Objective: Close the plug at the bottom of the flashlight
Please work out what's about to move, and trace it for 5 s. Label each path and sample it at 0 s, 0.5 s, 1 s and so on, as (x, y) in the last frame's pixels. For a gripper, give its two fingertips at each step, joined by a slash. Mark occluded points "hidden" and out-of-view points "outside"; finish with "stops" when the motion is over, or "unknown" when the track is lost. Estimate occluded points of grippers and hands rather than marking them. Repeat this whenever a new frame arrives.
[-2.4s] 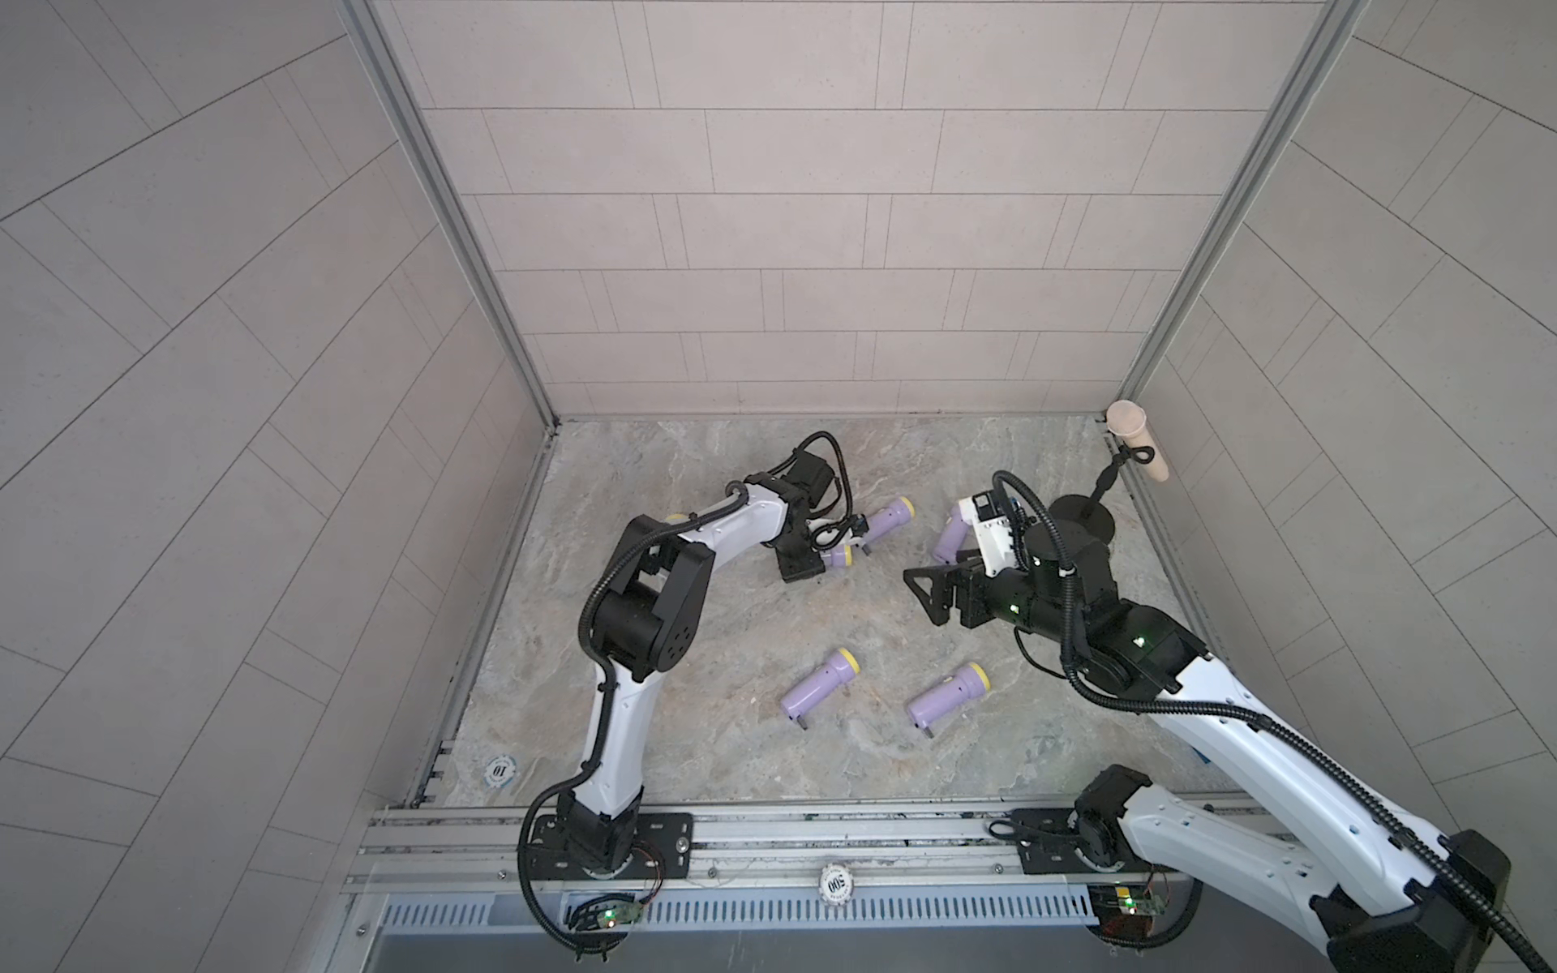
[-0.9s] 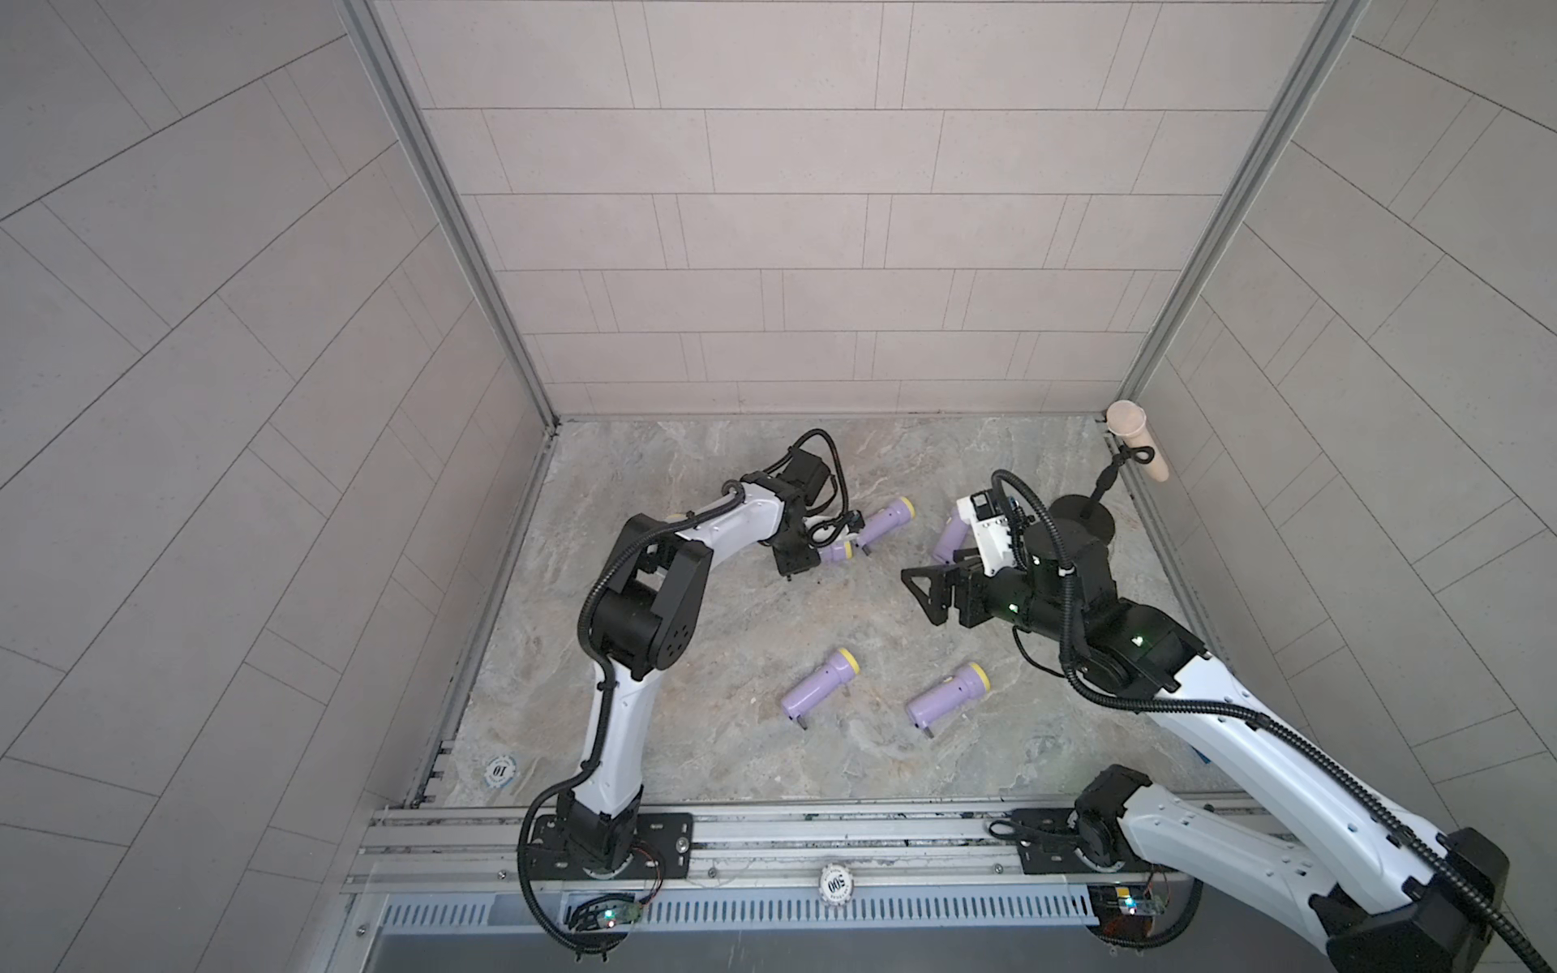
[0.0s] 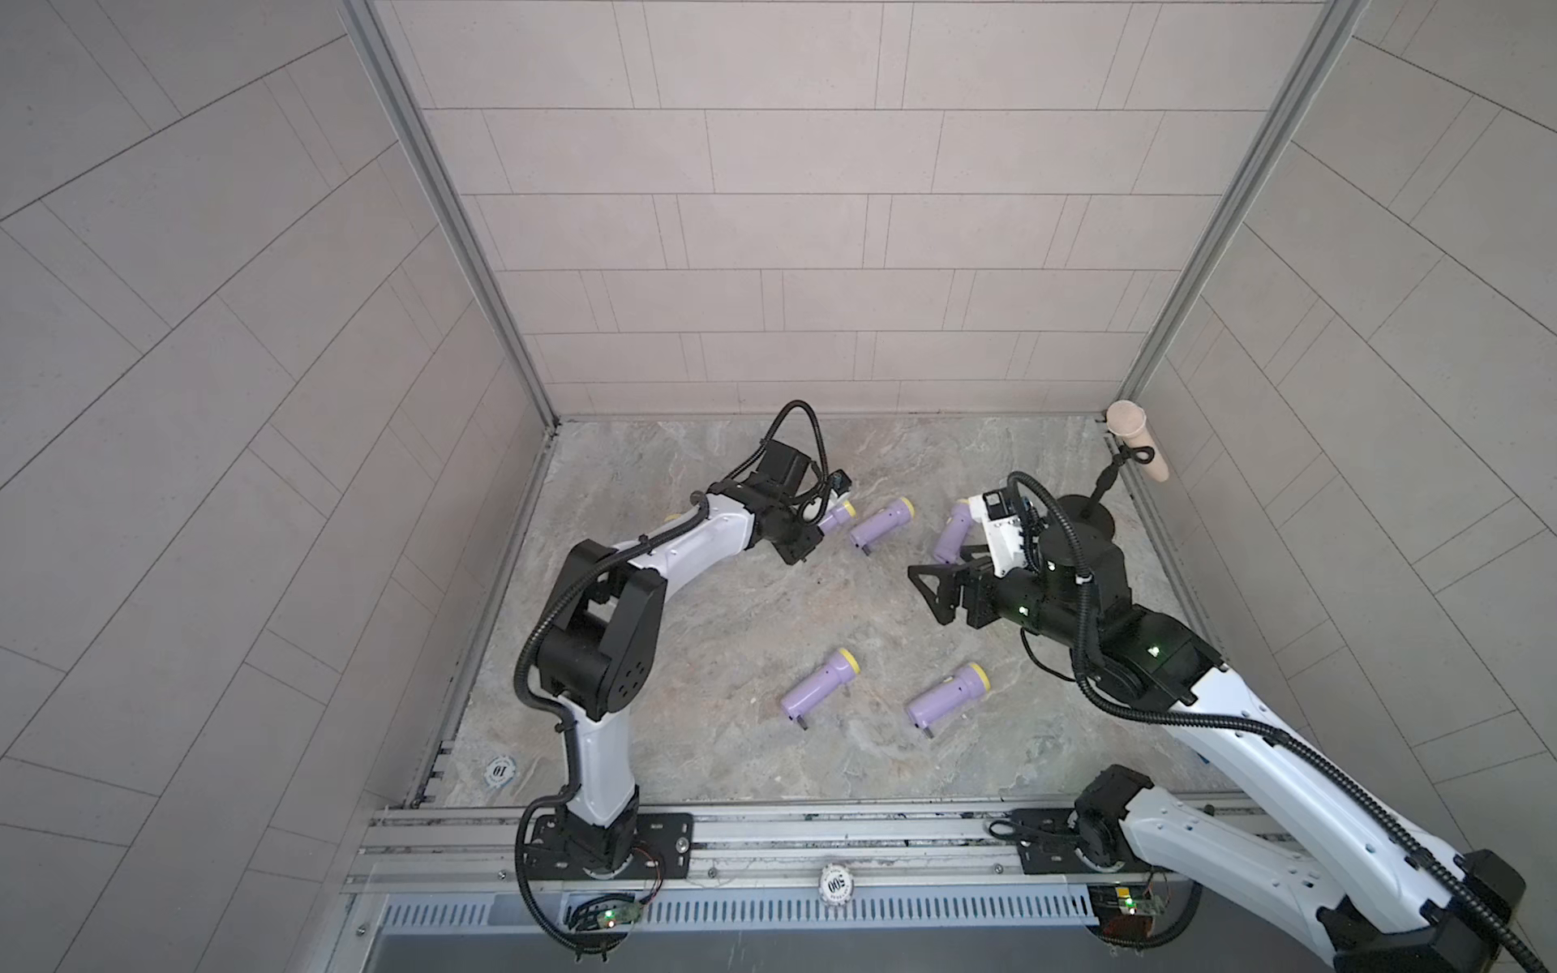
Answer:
purple flashlight with yellow rim: (827, 521) (808, 483) (785, 462) (778, 467) (785, 468) (813, 480) stops
left gripper: (827, 535)/(813, 518) (816, 498)/(795, 489) (803, 474)/(777, 477) (799, 473)/(775, 484) (805, 470)/(783, 485) (830, 482)/(810, 497) stops
right gripper: (907, 569)/(944, 623) (913, 565)/(948, 618) (921, 555)/(954, 609) (928, 531)/(958, 583) (915, 505)/(948, 553) (914, 495)/(930, 536) (891, 501)/(903, 538) (865, 504)/(874, 538) (852, 506)/(855, 537) stops

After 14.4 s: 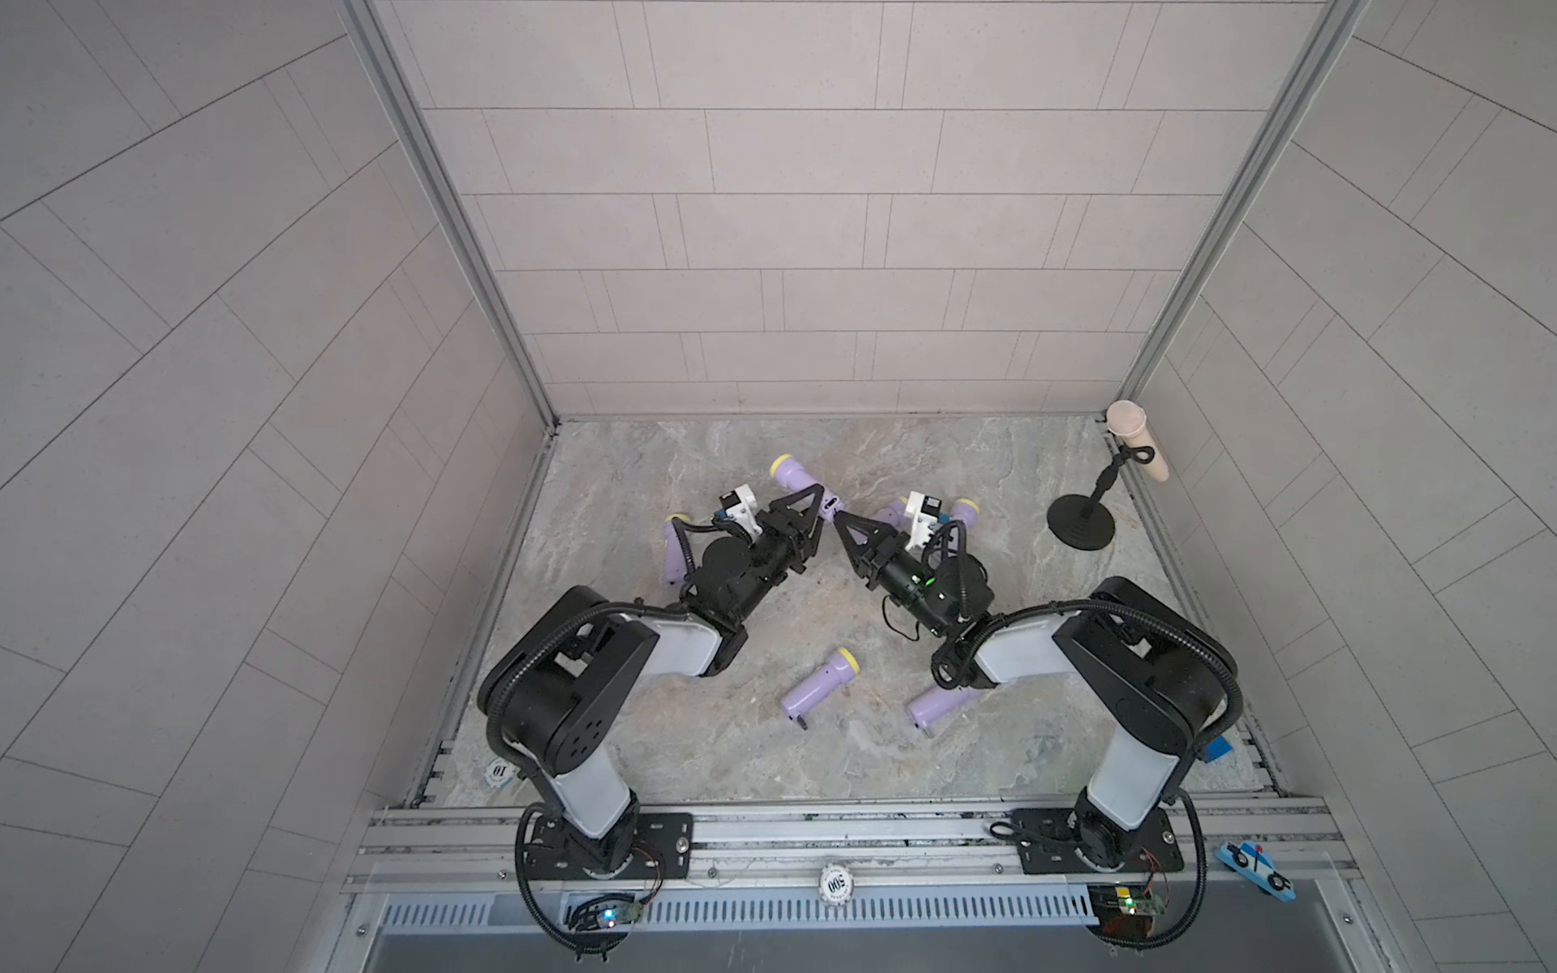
purple flashlight with yellow rim: (803, 486) (800, 486) (797, 493) (794, 494) (793, 495) (789, 514) (775, 538) (750, 549) (742, 545) (733, 542) (727, 542)
left gripper: (822, 484)/(805, 501) (820, 486)/(803, 504) (816, 491)/(797, 508) (813, 493)/(794, 509) (810, 495)/(792, 509) (806, 515)/(785, 528) (794, 546)/(767, 553) (767, 561)/(740, 564) (757, 559)/(730, 560) (748, 557)/(721, 557) (742, 555)/(715, 555)
right gripper: (837, 511)/(834, 516) (834, 513)/(832, 518) (832, 516)/(829, 521) (840, 516)/(838, 522) (863, 514)/(867, 531) (904, 524)/(931, 582) (922, 561)/(949, 617) (933, 578)/(960, 636) (930, 584)/(958, 642) (924, 589)/(954, 647) (914, 592)/(946, 648)

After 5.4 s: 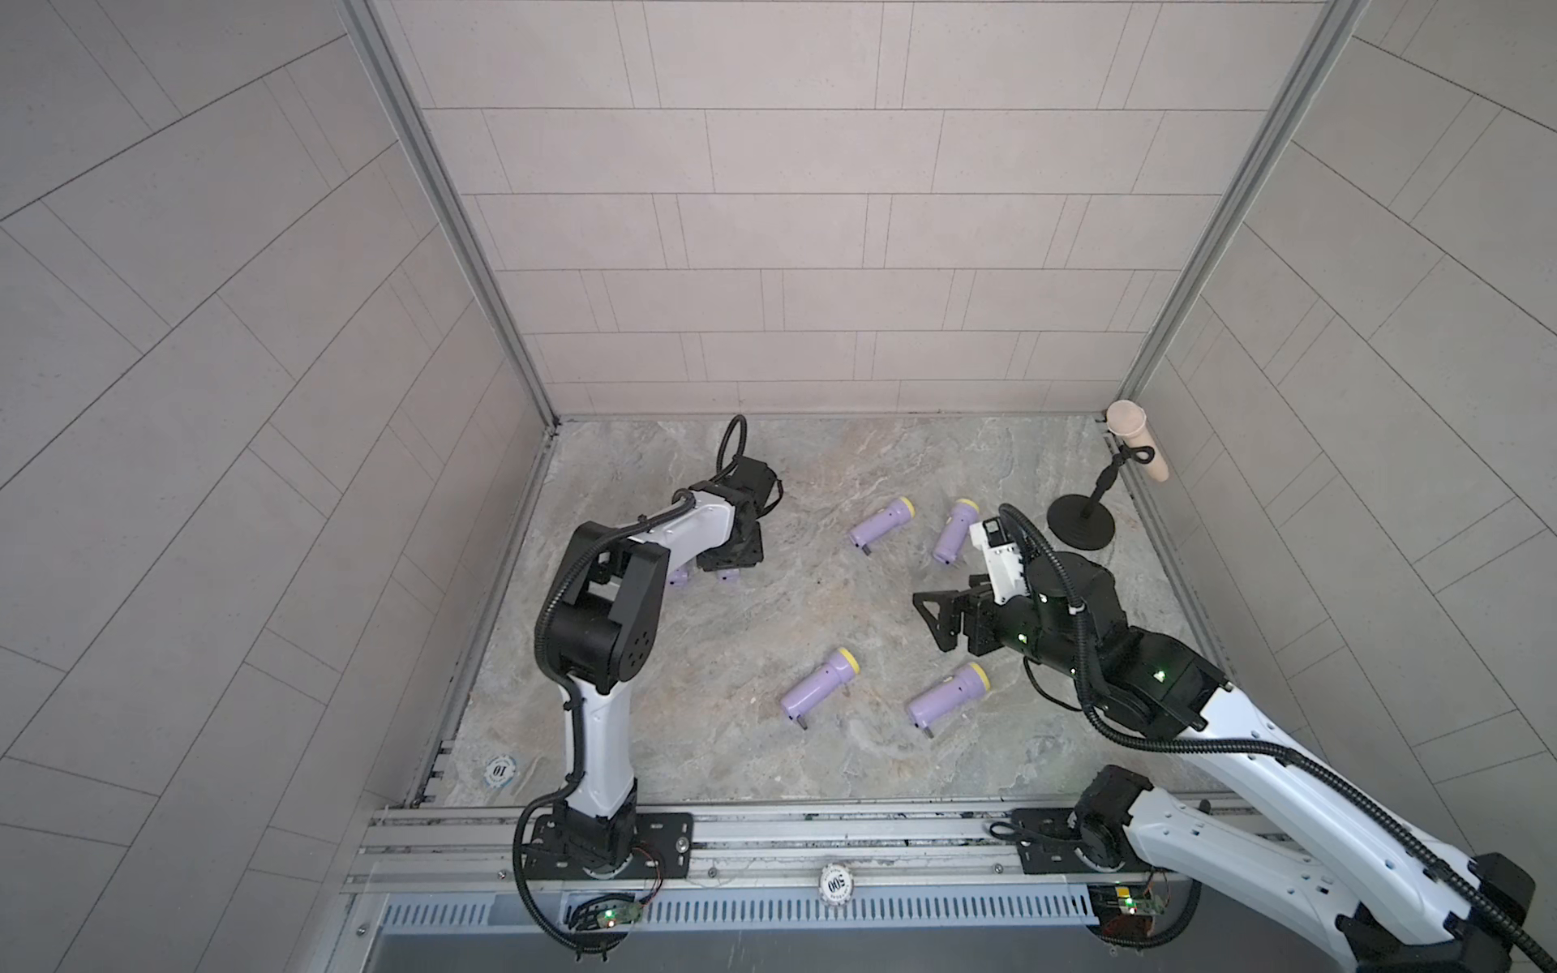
left gripper: (742, 555)/(715, 555) (742, 555)/(715, 555) (744, 555)/(713, 555) (754, 557)/(703, 557) (762, 545)/(710, 545) (808, 552)/(760, 543) (817, 637)/(773, 617) (833, 718)/(792, 690) stops
right gripper: (912, 594)/(944, 649) (912, 594)/(944, 649) (910, 596)/(944, 652) (910, 596)/(942, 652) (912, 596)/(944, 652) (928, 594)/(956, 652) (946, 594)/(973, 655) stops

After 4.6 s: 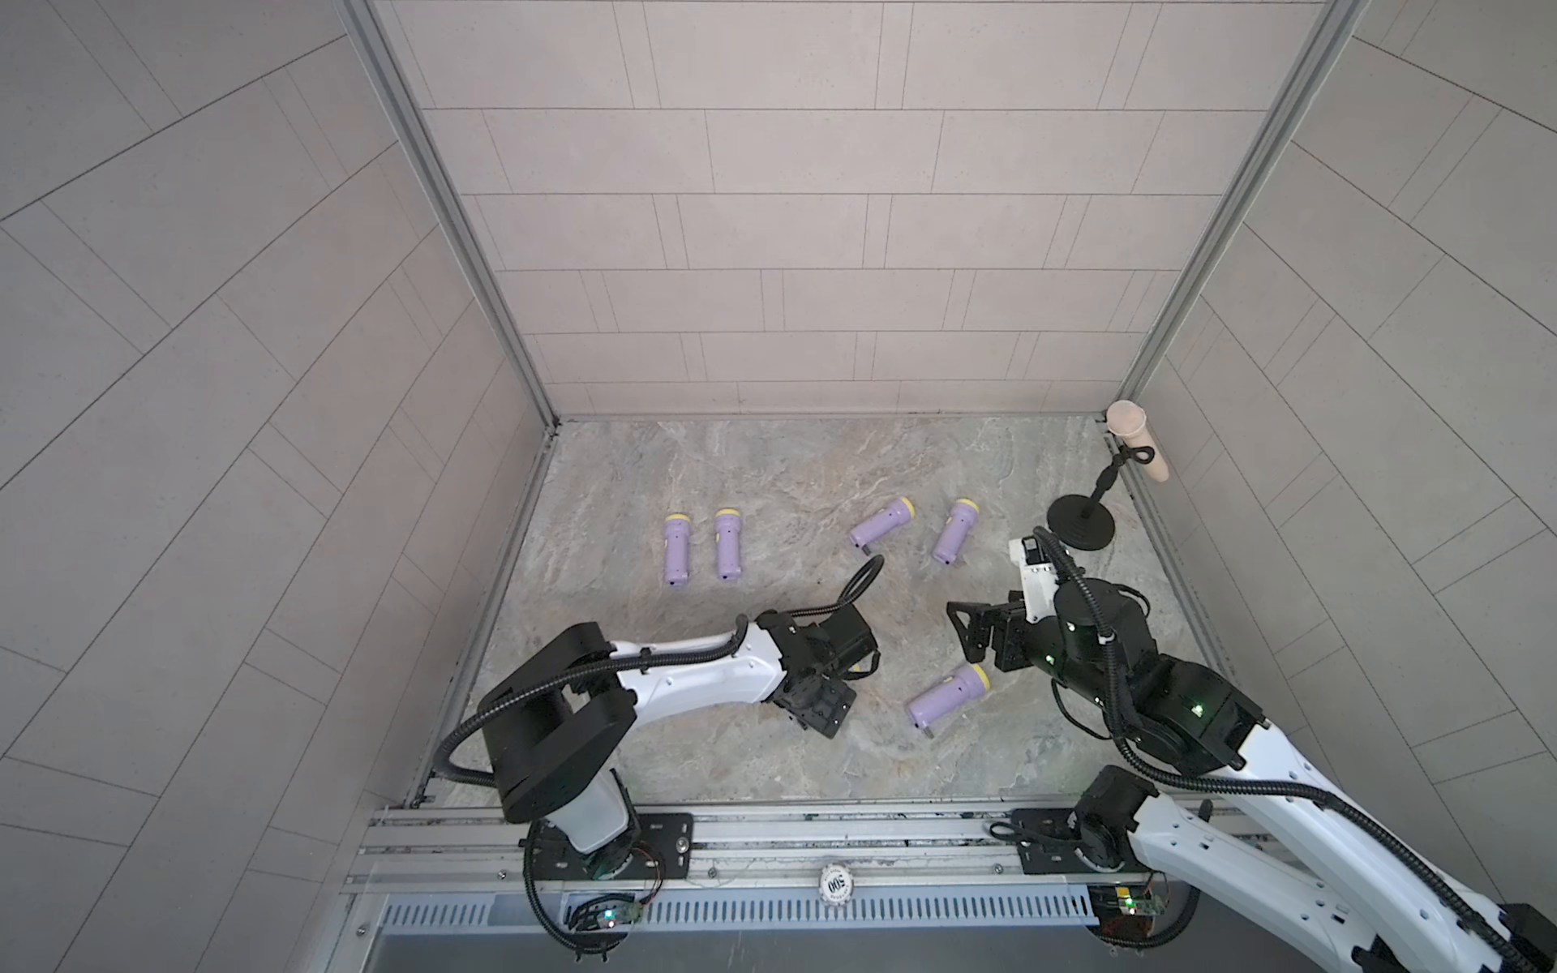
purple flashlight with yellow rim: hidden hidden hidden (820, 684) (822, 686) (822, 686) (822, 686) (822, 686) hidden hidden (881, 547)
left gripper: (834, 720)/(791, 688) (833, 717)/(792, 688) (831, 713)/(792, 687) (829, 709)/(795, 686) (827, 703)/(803, 686) (827, 703)/(805, 688) (827, 703)/(805, 688) (831, 696)/(809, 681) (852, 662)/(831, 647) (873, 619)/(850, 607) (887, 582)/(863, 569)
right gripper: (946, 603)/(973, 664) (943, 604)/(970, 663) (939, 605)/(966, 662) (936, 605)/(963, 661) (934, 603)/(961, 659) (934, 603)/(959, 659) (932, 605)/(958, 661) (934, 605)/(960, 662) (943, 603)/(968, 662) (959, 598)/(981, 659) (975, 590)/(995, 655)

